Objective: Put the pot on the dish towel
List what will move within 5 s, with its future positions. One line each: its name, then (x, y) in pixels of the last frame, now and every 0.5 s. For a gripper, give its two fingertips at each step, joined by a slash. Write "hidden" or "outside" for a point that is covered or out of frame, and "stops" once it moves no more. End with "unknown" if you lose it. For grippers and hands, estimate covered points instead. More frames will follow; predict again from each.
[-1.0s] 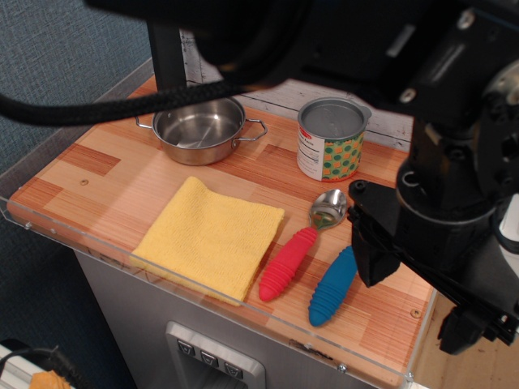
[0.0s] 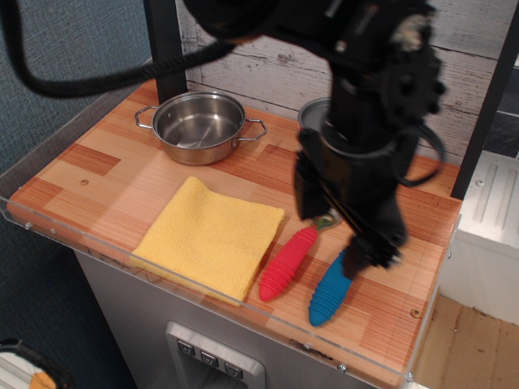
small steel pot: (200, 129) (200, 129) (200, 129) (200, 129) (200, 129) (195, 123) (187, 122) (192, 119) (202, 146) (200, 189) (213, 211)
black robot gripper: (307, 217)/(349, 276) (256, 170)/(288, 217) (221, 136)/(244, 175) (203, 127)/(224, 161) (198, 140)/(214, 172) (197, 150)/(203, 160) (192, 144)/(198, 153) (196, 145)/(202, 154) (207, 179)/(212, 190) (204, 228)/(209, 239) (216, 250)/(221, 262)

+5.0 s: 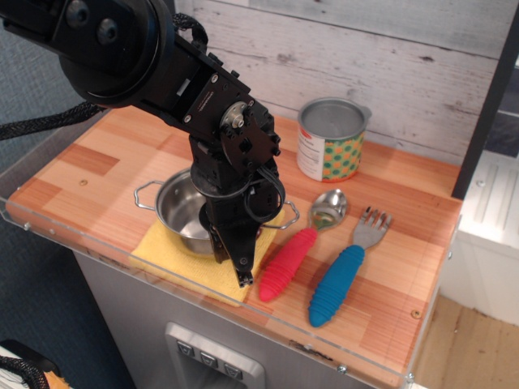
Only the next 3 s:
small steel pot: (213, 211) (206, 218) stops
black robot gripper: (216, 250)/(221, 262) (204, 248)/(212, 264) (187, 225)/(204, 263) (191, 178)/(225, 212) (195, 130)/(247, 160) (156, 123)/(209, 145) (116, 115)/(171, 131)

